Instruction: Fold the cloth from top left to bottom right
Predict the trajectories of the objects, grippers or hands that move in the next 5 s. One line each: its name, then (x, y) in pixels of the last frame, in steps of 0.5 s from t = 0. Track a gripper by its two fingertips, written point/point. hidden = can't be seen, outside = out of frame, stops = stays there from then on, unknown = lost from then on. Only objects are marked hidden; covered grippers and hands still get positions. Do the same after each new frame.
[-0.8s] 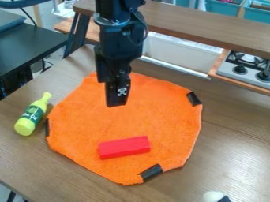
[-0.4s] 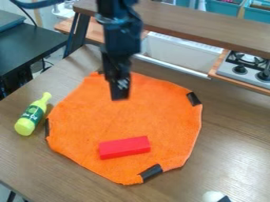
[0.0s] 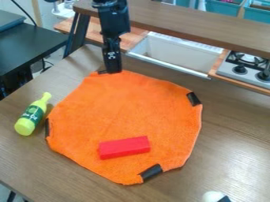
black robot gripper: (114, 73)/(112, 60) (114, 71)/(112, 60) (112, 71)/(111, 59) (108, 70)/(107, 59) (104, 72)/(104, 62) (102, 75)/(103, 65) (101, 79)/(103, 68) (103, 81)/(104, 71) (104, 78)/(104, 73) (103, 73)/(104, 70) (101, 78)/(101, 76)

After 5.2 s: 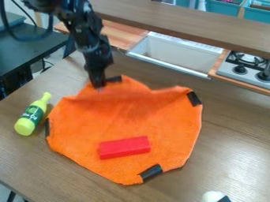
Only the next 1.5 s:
orange cloth: (124, 128) (125, 132) (125, 136) (125, 140)
black robot gripper: (99, 89)/(100, 86) (103, 111)/(103, 108) (106, 133)/(106, 129) (109, 155)/(110, 151)

